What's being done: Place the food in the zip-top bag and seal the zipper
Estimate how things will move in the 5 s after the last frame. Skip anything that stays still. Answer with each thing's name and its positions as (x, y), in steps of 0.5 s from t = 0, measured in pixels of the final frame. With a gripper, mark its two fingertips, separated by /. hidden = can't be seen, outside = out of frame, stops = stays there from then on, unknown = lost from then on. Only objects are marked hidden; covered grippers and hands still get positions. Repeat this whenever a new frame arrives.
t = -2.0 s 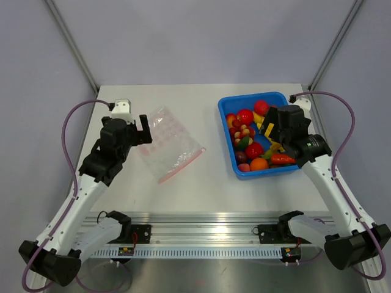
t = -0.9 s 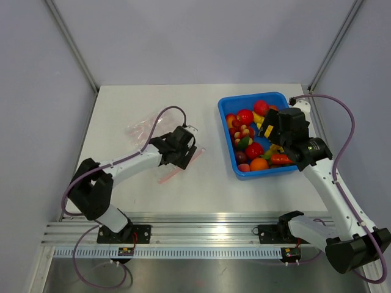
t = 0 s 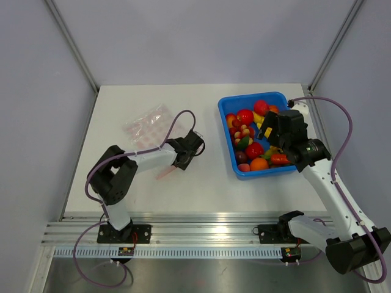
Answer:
clear zip-top bag with pink dots: (162, 140) (160, 137) (160, 137) (160, 137) (160, 137) (160, 137) (159, 137) (159, 136) (158, 134) (158, 130) (162, 120)
robot's left gripper: (173, 159)/(180, 164) (179, 155)/(179, 155) (168, 152)/(179, 159) (170, 152)/(178, 158) (170, 151)/(179, 158) (170, 152)/(180, 160) (170, 151)/(177, 159) (170, 150)/(177, 157) (168, 148)/(175, 155) (171, 145)/(171, 145) (173, 133)/(173, 133)
robot's right gripper: (261, 131)/(282, 138) (261, 131)/(283, 139) (260, 134)/(282, 141) (259, 135)/(280, 142) (259, 136)/(280, 143) (258, 137)/(280, 144) (258, 138)/(280, 145) (258, 138)/(279, 145) (258, 139)/(279, 145) (258, 139)/(280, 146) (251, 141)/(271, 147)

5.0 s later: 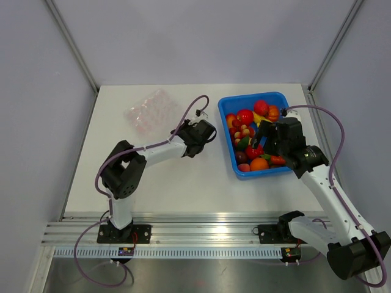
clear zip-top bag with pink dots: (162, 120) (170, 120) (179, 129) (183, 129) (187, 127) (188, 124) (182, 115) (184, 129) (192, 136) (192, 132) (191, 125)
robot's left gripper: (173, 133)/(173, 133) (179, 128)/(179, 128) (183, 131)/(183, 131) (184, 127)/(184, 127) (181, 130)/(189, 132) (185, 131)/(185, 131) (172, 111)/(172, 111) (188, 134)/(188, 134) (204, 132)/(204, 132) (207, 132)/(207, 132) (193, 101)/(193, 101)
robot's right gripper: (252, 141)/(273, 147) (224, 140)/(241, 145) (196, 139)/(214, 143) (195, 135)/(197, 136) (195, 130)/(195, 130) (199, 135)/(199, 135) (206, 114)/(206, 114) (208, 131)/(208, 131) (217, 136)/(222, 136) (216, 130)/(225, 132) (210, 108)/(210, 108)

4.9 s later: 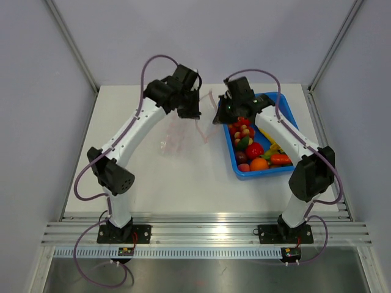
clear zip-top bag with pink dots: (189, 125) (198, 127) (199, 129) (195, 128) (194, 128) (194, 128) (194, 128) (193, 128) (192, 130) (193, 132) (194, 141)
red apple: hidden hidden hidden (261, 107) (261, 107) (261, 107) (261, 109) (263, 109) (234, 109) (213, 124) (207, 137)
robot's left gripper: (199, 117)/(199, 117) (192, 120)/(192, 120) (201, 128)/(201, 128) (203, 126)/(203, 126) stops
robot's right gripper: (214, 122)/(214, 122) (221, 117)/(221, 117) (222, 123)/(232, 125) (246, 104)/(262, 110) (254, 107)/(272, 112) (253, 103)/(271, 107) (254, 106)/(268, 109) (262, 105)/(275, 109) (229, 109)/(241, 111) (209, 121)/(221, 123) (207, 117)/(224, 121)

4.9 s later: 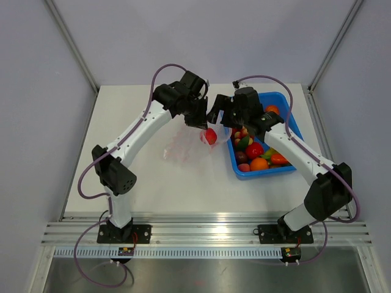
clear zip-top bag with pink dots: (194, 142) (196, 136) (196, 134) (196, 134) (196, 134) (196, 134) (196, 134) (195, 135) (194, 135) (201, 112) (191, 124)
red apple: (208, 136) (196, 142) (193, 143) (193, 143) (193, 143) (193, 143) (193, 143) (191, 143) (189, 144) (202, 132) (180, 146)
small orange pumpkin: (272, 112) (272, 112) (271, 114) (271, 114) (273, 112) (278, 106) (237, 115) (206, 127) (200, 133) (209, 120) (188, 132)
robot's left gripper: (207, 128)/(207, 128) (201, 125)/(201, 125) (202, 126)/(202, 126) (202, 126)/(202, 126) (202, 126)/(202, 126) (201, 126)/(201, 126) (201, 127)/(201, 127) (200, 126)/(200, 126) (200, 126)/(200, 126) (192, 118)/(192, 118) (181, 114)/(181, 114)
robot's right gripper: (207, 118)/(224, 121) (250, 102)/(267, 110) (263, 113)/(280, 119) (264, 112)/(281, 114) (266, 112)/(279, 113) (276, 100)/(290, 103) (235, 106)/(249, 107) (203, 125)/(221, 124) (212, 119)/(230, 120) (215, 123)/(215, 123) (212, 123)/(212, 123)

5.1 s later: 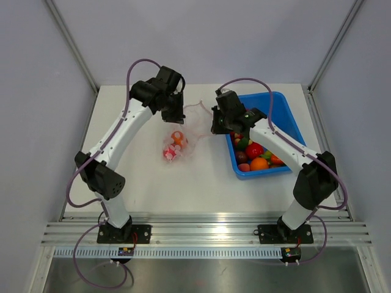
lychee bunch with green leaves: (242, 134) (242, 134) (242, 134) (242, 133) (243, 131) (252, 126) (259, 131) (259, 131) (259, 127) (272, 101) (249, 99)
robot's left gripper: (183, 122)/(183, 122) (195, 129)/(195, 129) (196, 130)/(196, 130) (196, 129)/(196, 129) (196, 129)/(196, 129) (196, 129)/(196, 129) (197, 129)/(197, 129) (197, 129)/(197, 129) (197, 129)/(197, 129) (202, 125)/(202, 125) (202, 125)/(202, 125)
robot's right gripper: (213, 130)/(213, 130) (216, 124)/(230, 125) (243, 132)/(258, 136) (239, 139)/(252, 143) (247, 130)/(253, 132) (261, 110)/(267, 113) (268, 114)/(282, 122) (274, 130)/(284, 137) (275, 129)/(275, 129) (286, 103)/(286, 103) (265, 96)/(265, 96)

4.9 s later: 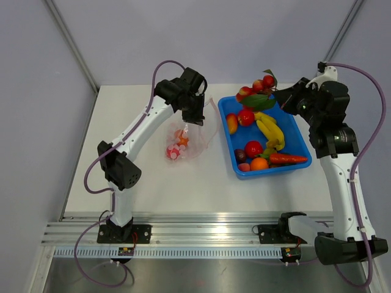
red apple: (173, 152) (173, 151) (172, 150) (170, 149) (169, 147) (171, 142) (175, 147) (173, 149) (180, 149) stops
lychee bunch with green leaves: (257, 93) (226, 115) (211, 124) (205, 130) (205, 132) (204, 133) (198, 139) (193, 138) (198, 134) stops
red tomato: (254, 149) (254, 149) (254, 149) (254, 149) (254, 149) (254, 149) (254, 149) (254, 149) (254, 149) (254, 139) (255, 126)
robot's left gripper: (202, 124)/(202, 124) (202, 125)/(202, 125) (200, 123)/(200, 123) (202, 123)/(202, 123) (202, 123)/(202, 123) (202, 123)/(202, 123) (202, 122)/(202, 122) (195, 120)/(195, 120) (195, 117)/(195, 117) (195, 125)/(195, 125) (195, 123)/(195, 123)
robot's right gripper: (276, 93)/(276, 93) (234, 105)/(234, 105) (225, 122)/(225, 122) (209, 129)/(209, 129) (211, 126)/(211, 126) (206, 127)/(206, 127) (199, 139)/(205, 140) (225, 120)/(238, 122) (244, 141)/(263, 145) (244, 148)/(259, 150) (251, 131)/(263, 134)

